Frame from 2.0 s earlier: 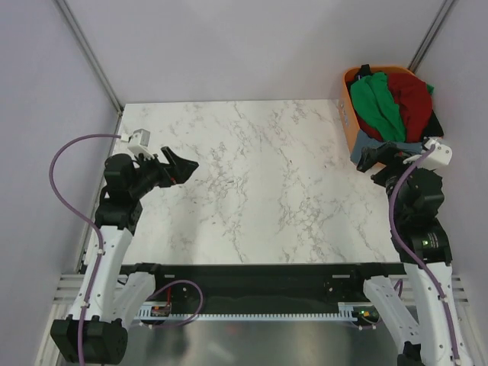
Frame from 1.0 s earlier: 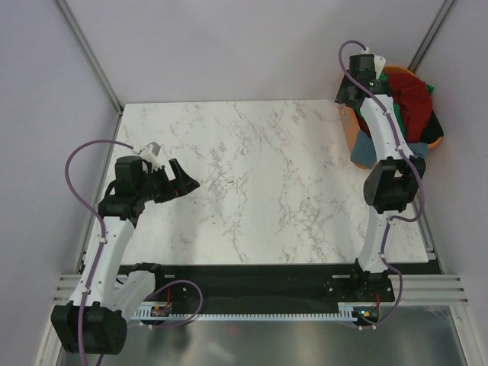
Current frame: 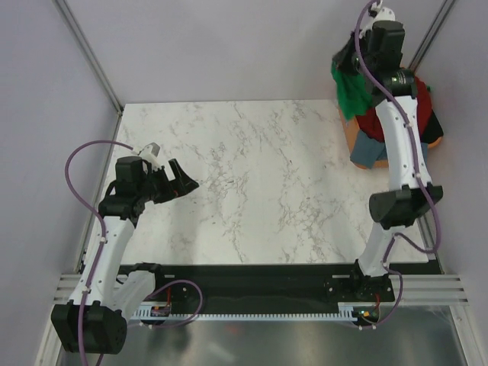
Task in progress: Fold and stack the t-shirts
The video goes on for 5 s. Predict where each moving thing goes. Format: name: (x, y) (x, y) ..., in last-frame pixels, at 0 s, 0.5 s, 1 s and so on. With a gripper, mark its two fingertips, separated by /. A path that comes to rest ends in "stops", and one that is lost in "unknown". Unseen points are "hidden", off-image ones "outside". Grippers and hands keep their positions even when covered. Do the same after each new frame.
green t-shirt: (360, 88) (268, 93) (318, 169) (249, 232) (257, 238) (258, 239) (258, 237) (270, 212) (274, 207) stops
red t-shirt: (398, 111) (384, 120) (382, 120) stops
robot's left gripper: (177, 191)/(197, 184) (176, 191)/(196, 184) (174, 195)/(195, 187) (172, 195)/(193, 186) (179, 196)/(200, 190) (155, 200)/(181, 191) (134, 201)/(160, 187) (137, 200)/(162, 187) (139, 200)/(164, 187) stops
robot's right gripper: (336, 56)/(336, 56) (372, 21)/(372, 21) (310, 186)/(310, 186) (304, 187)/(305, 186) (293, 178)/(316, 173) (225, 238)/(243, 226) (217, 235)/(234, 226) (233, 175)/(251, 169) (207, 187)/(223, 179) (215, 186)/(216, 186) (227, 159)/(227, 159)

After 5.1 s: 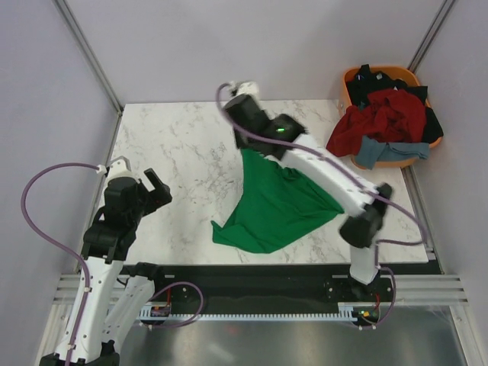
green t-shirt: (276, 204) (287, 198) (281, 207) (281, 207) (281, 207) (280, 206) (275, 197) (271, 187) (269, 201) (268, 215) (261, 213)
robot's left gripper: (142, 199)/(167, 187) (174, 200)/(191, 193) (214, 196)/(229, 193) (239, 189)/(248, 189) (231, 188)/(242, 188) (234, 190)/(239, 190) (228, 184)/(228, 184) (204, 154)/(204, 154) (94, 145)/(94, 145) (82, 133)/(82, 133) (165, 124)/(165, 124)
robot's right gripper: (243, 136)/(243, 136) (353, 174)/(353, 174) (328, 220)/(328, 220) (323, 221)/(323, 221) (321, 221)/(321, 221) (321, 221)/(321, 221) (321, 222)/(321, 222) (335, 177)/(335, 177) (421, 141)/(421, 141) (486, 110)/(486, 110) (321, 99)/(322, 99)

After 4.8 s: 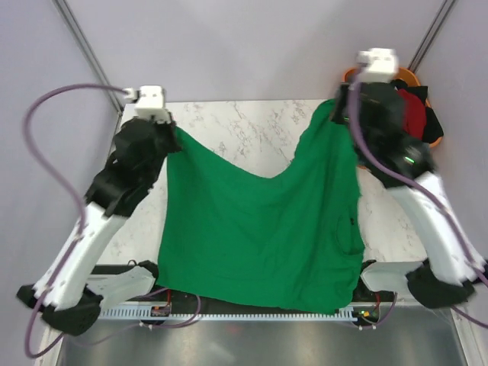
green t-shirt: (267, 225) (253, 195) (252, 192) (252, 192) (251, 184) (251, 175) stops
robot's left gripper: (171, 121)/(171, 121) (162, 144)/(184, 138) (155, 188)/(177, 176) (169, 208)/(187, 195) (176, 180)/(192, 167) (151, 190)/(167, 173) (155, 228)/(166, 213) (161, 216)/(163, 213) (163, 213)/(163, 213) (164, 213)/(164, 213) (161, 209)/(161, 209)
robot's right gripper: (340, 92)/(340, 92) (298, 122)/(322, 123) (293, 176)/(318, 179) (285, 189)/(309, 190) (281, 160)/(303, 161) (288, 154)/(314, 156) (310, 218)/(334, 225) (310, 227)/(334, 235) (305, 240)/(319, 245) (305, 245)/(305, 245) (309, 240)/(309, 240)

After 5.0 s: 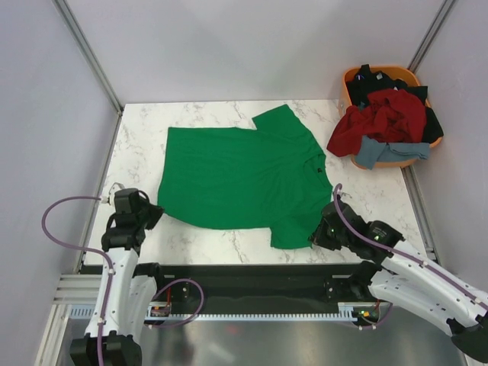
green t-shirt: (250, 178) (251, 172) (251, 167) (252, 162) (252, 162) (251, 161) (250, 158) (249, 165) (252, 186) (252, 192) (252, 192)
robot's left gripper: (161, 208)/(161, 208) (159, 198)/(159, 198) (159, 183)/(159, 183) (160, 175)/(170, 165) (153, 195)/(167, 178) (161, 205)/(172, 189) (168, 196)/(168, 196) (149, 178)/(149, 178) (159, 221)/(165, 204) (143, 203)/(158, 183) (152, 202)/(169, 187)
robot's right gripper: (310, 239)/(310, 239) (309, 202)/(309, 202) (314, 164)/(314, 164) (307, 144)/(314, 146) (315, 179)/(337, 185) (317, 195)/(337, 201) (325, 195)/(325, 196) (330, 176)/(330, 176) (321, 215)/(337, 225) (312, 165)/(336, 174) (282, 132)/(303, 134)

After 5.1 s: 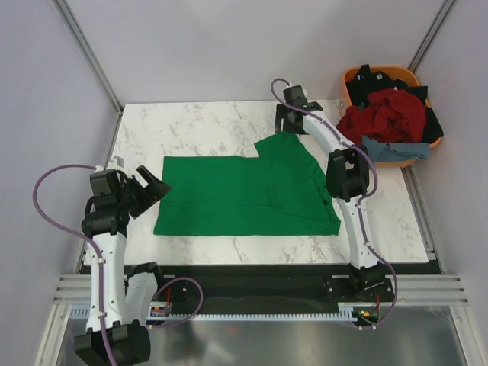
green t-shirt: (252, 192) (252, 192) (252, 192) (249, 194) (248, 195) (247, 195) (247, 195) (247, 199) (247, 204) stops
robot's left gripper: (151, 201)/(169, 187) (152, 201)/(170, 187) (152, 201)/(169, 187) (146, 176)/(159, 165) (162, 164)/(171, 158) (166, 160)/(171, 157) (168, 158)/(168, 158) (164, 158)/(164, 158) (162, 172)/(162, 172) (158, 186)/(161, 185) (141, 188)/(160, 174)
robot's right gripper: (281, 132)/(301, 133) (288, 131)/(299, 131) (288, 130)/(288, 130) (287, 145)/(287, 145) (287, 161)/(287, 161) (287, 164)/(287, 164) (290, 160)/(290, 160) (302, 174)/(302, 174) (312, 181)/(312, 181) (318, 202)/(318, 202) (311, 213)/(328, 221)

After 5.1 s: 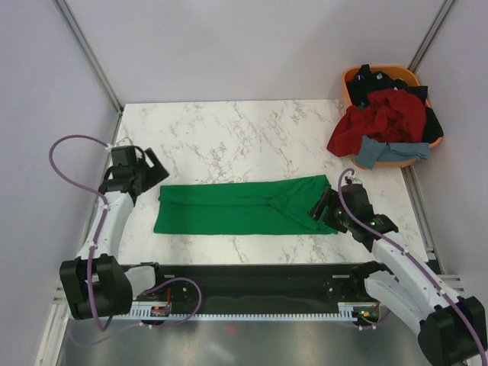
green t-shirt: (249, 207) (243, 201) (244, 189) (249, 186) (249, 186) (249, 186) (249, 186) (250, 189) (252, 192) (252, 174) (252, 168)
robot's left gripper: (148, 185)/(167, 172) (177, 204)/(197, 195) (206, 219)/(222, 208) (248, 237)/(267, 227) (237, 220)/(258, 211) (207, 253)/(226, 245) (209, 258)/(225, 251) (224, 254)/(225, 253) (225, 258)/(225, 258) (230, 223)/(230, 223) (227, 184)/(227, 184)
robot's right gripper: (308, 213)/(325, 221) (288, 204)/(305, 212) (268, 138)/(283, 144) (255, 122)/(271, 128) (266, 136)/(286, 139) (281, 248)/(295, 248) (266, 254)/(273, 254) (269, 254)/(269, 254) (278, 267)/(278, 267) (279, 217)/(279, 217) (280, 181)/(280, 181)

